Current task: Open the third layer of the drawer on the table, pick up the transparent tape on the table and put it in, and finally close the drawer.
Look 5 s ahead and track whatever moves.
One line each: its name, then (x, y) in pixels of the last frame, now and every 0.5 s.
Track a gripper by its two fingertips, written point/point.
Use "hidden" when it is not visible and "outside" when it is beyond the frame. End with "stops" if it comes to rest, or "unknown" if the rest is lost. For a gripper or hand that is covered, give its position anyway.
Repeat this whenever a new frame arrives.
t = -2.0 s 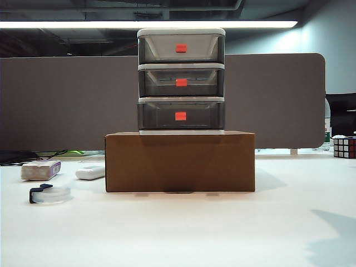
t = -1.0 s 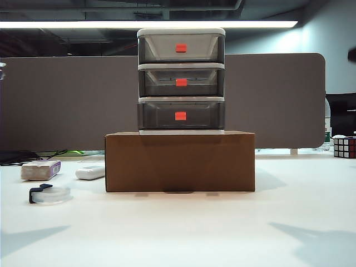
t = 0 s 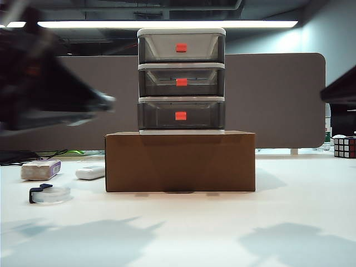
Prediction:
translucent drawer with red handle: (181, 115) (181, 115) (181, 115) (181, 115) (181, 115) (181, 115) (181, 115) (182, 115) (187, 115) stops
robot's left gripper: (93, 113)/(109, 105) (176, 105)/(190, 97) (171, 119)/(189, 117) (176, 117)/(193, 114) (171, 117)/(188, 115) (176, 118)/(193, 116) (178, 118)/(189, 116) (181, 117)/(185, 116) (187, 119)/(191, 119) (185, 121)/(191, 121) (186, 113)/(210, 108)
robot's right gripper: (325, 92)/(325, 92) (269, 82)/(269, 82) (226, 71)/(226, 71) (218, 76)/(218, 76) (218, 76)/(218, 76) (218, 76)/(218, 76) (215, 66)/(215, 66) (200, 65)/(200, 65) (194, 71)/(194, 71) stops

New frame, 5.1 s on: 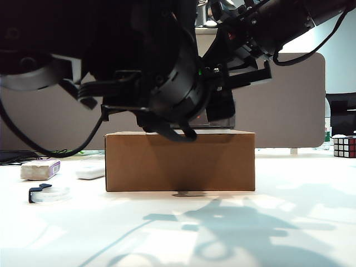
translucent drawer with red handle: (189, 115) (189, 115) (191, 115) (191, 115) (191, 115) (190, 115) (190, 115) (191, 115) (195, 114) (206, 114) (211, 113)
white three-tier plastic cabinet: (187, 81) (187, 81) (188, 81) (189, 81) (189, 81) (189, 81) (189, 81) (189, 81) (191, 81) (194, 81) (195, 81)
robot's left gripper: (186, 112)/(210, 107) (184, 113)/(205, 109) (191, 113)/(194, 113) (195, 115)/(200, 114) (186, 119)/(204, 117) (186, 118)/(205, 116) (187, 121)/(204, 118) (193, 121)/(197, 120) (200, 120)/(205, 119) (217, 120)/(222, 119) (204, 123)/(226, 122)

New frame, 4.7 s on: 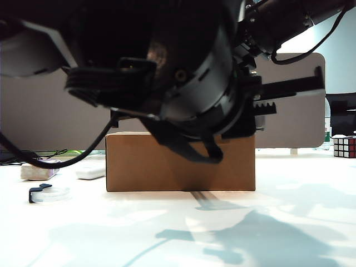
transparent tape roll with black cutter: (50, 194) (50, 194) (50, 194) (50, 194) (50, 194) (46, 194) (40, 193) (39, 193) (43, 193) (77, 130) (132, 84)
robot's left gripper: (218, 121)/(223, 121) (178, 107)/(217, 108) (71, 73)/(104, 71) (31, 121)/(53, 118) (36, 160)/(56, 180) (45, 184)/(67, 203) (26, 195)/(50, 201) (27, 193)/(51, 202) (42, 194)/(53, 198) (49, 142)/(60, 143) (165, 60)/(178, 57)
robot's right gripper: (194, 68)/(194, 68) (194, 68)/(194, 68) (195, 75)/(195, 75) (191, 73)/(191, 73) (193, 81)/(193, 81) (196, 90)/(196, 90) (196, 89)/(196, 89) (195, 87)/(195, 87) (195, 87)/(195, 87) (196, 90)/(196, 90) (211, 38)/(211, 38)

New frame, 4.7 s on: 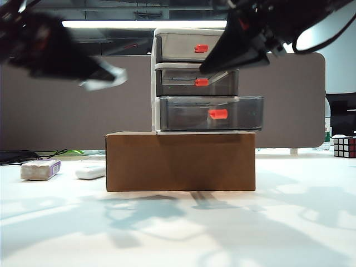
transparent tape roll with black cutter: (103, 77) (159, 90) (204, 103) (191, 108) (179, 110) (175, 110) (174, 110) (172, 111) stops
translucent drawer with red handle: (211, 113) (211, 113) (211, 113) (211, 113) (200, 115) (196, 115) (195, 115) (191, 115) stops
white three-tier plastic cabinet: (195, 81) (195, 81) (195, 81) (195, 81) (191, 82) (190, 82) stops
robot's left gripper: (97, 82)/(108, 82) (201, 71)/(217, 68) (191, 86)/(219, 85) (169, 82)/(194, 86) (173, 68)/(208, 76) (185, 36)/(195, 35) (168, 108)/(170, 108) (184, 110)/(186, 110) (182, 96)/(184, 97) (88, 16)/(90, 15) (10, 50)/(13, 49)
robot's right gripper: (201, 70)/(201, 70) (217, 26)/(217, 26) (224, 20)/(224, 20) (225, 22)/(225, 22) (225, 21)/(225, 21) (226, 24)/(226, 24) (227, 25)/(227, 25) (229, 28)/(229, 28) (232, 29)/(232, 29) outside outside

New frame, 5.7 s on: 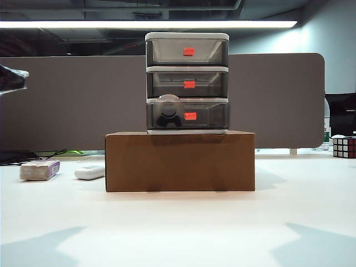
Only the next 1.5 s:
robot's left gripper: (20, 83)/(23, 83) outside outside outside
robot's right gripper: (349, 102)/(349, 102) outside outside outside

